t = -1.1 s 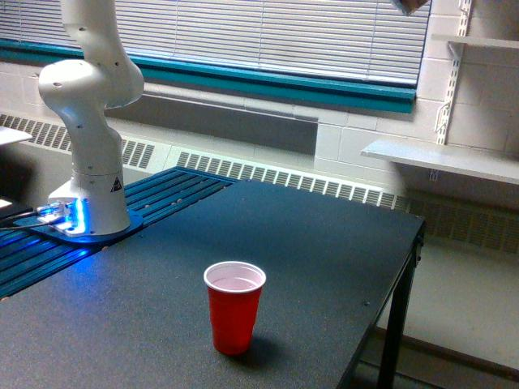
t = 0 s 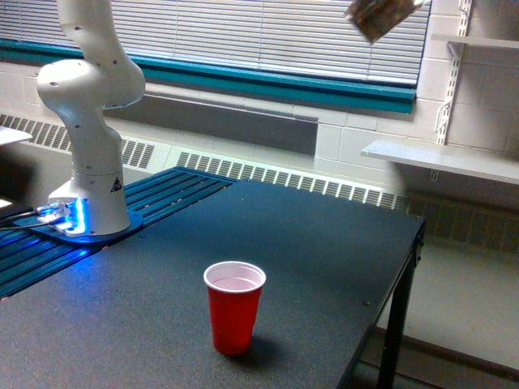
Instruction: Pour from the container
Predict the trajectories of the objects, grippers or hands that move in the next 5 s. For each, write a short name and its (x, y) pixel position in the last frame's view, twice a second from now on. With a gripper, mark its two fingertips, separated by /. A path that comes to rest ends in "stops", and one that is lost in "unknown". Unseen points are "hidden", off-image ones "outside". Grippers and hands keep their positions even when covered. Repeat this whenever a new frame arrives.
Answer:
clear plastic container: (395, 0) (331, 58) (277, 105) (226, 149) (203, 173) (193, 189) (187, 198) (185, 201) (189, 201) (194, 200) (190, 199)
brown almonds: (380, 15) (314, 79) (260, 126) (209, 166) (187, 187) (178, 199) (175, 206) (176, 210) (183, 211) (189, 212) (194, 214)
gripper: (387, 6)/(388, 8) (321, 72)/(323, 74) (262, 127)/(264, 128) (212, 165)/(215, 166) (196, 181)/(199, 182) (185, 198)/(188, 198) (182, 204)/(184, 205) (176, 207)/(178, 209) (181, 206)/(183, 208) (188, 205)/(190, 206) (185, 201)/(186, 203)

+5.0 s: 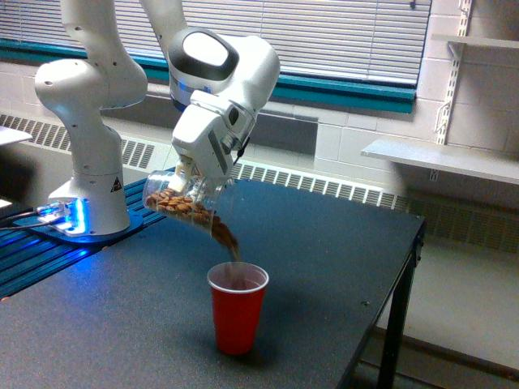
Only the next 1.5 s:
clear plastic container: (190, 199) (193, 194) (199, 185) (203, 175)
brown almonds: (194, 214) (211, 243) (230, 296) (236, 318)
gripper: (185, 201)/(186, 203) (188, 196)/(189, 198) (193, 187)/(194, 189) (198, 177)/(198, 180)

